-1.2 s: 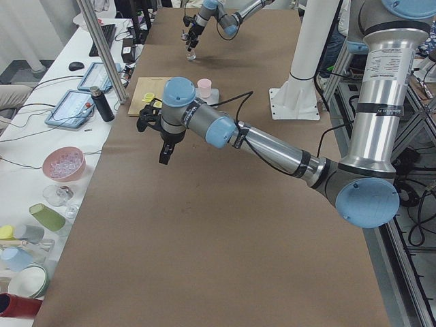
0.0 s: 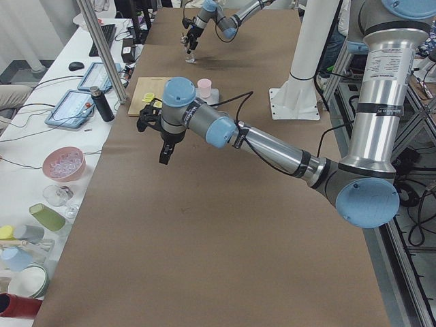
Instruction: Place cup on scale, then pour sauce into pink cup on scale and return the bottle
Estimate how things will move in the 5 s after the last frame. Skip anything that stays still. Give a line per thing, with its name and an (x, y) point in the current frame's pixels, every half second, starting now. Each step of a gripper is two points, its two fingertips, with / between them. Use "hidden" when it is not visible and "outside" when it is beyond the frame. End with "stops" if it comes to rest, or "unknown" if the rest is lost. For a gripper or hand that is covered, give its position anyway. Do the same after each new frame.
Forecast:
robot's left gripper: (165, 162)/(173, 142) (165, 162)/(173, 141) (165, 161)/(173, 141) (164, 160)/(173, 141) (165, 161)/(173, 141) (163, 169)/(171, 148) (157, 199)/(165, 175) (147, 224)/(156, 199) (144, 232)/(153, 206) (146, 232)/(155, 206) (168, 242)/(175, 215)
robot's right gripper: (187, 53)/(185, 47) (188, 53)/(185, 46) (193, 50)/(189, 43) (200, 45)/(197, 38) (209, 35)/(206, 29) (205, 24)/(204, 19) (194, 18)/(193, 12) (189, 12)/(189, 7) outside outside outside

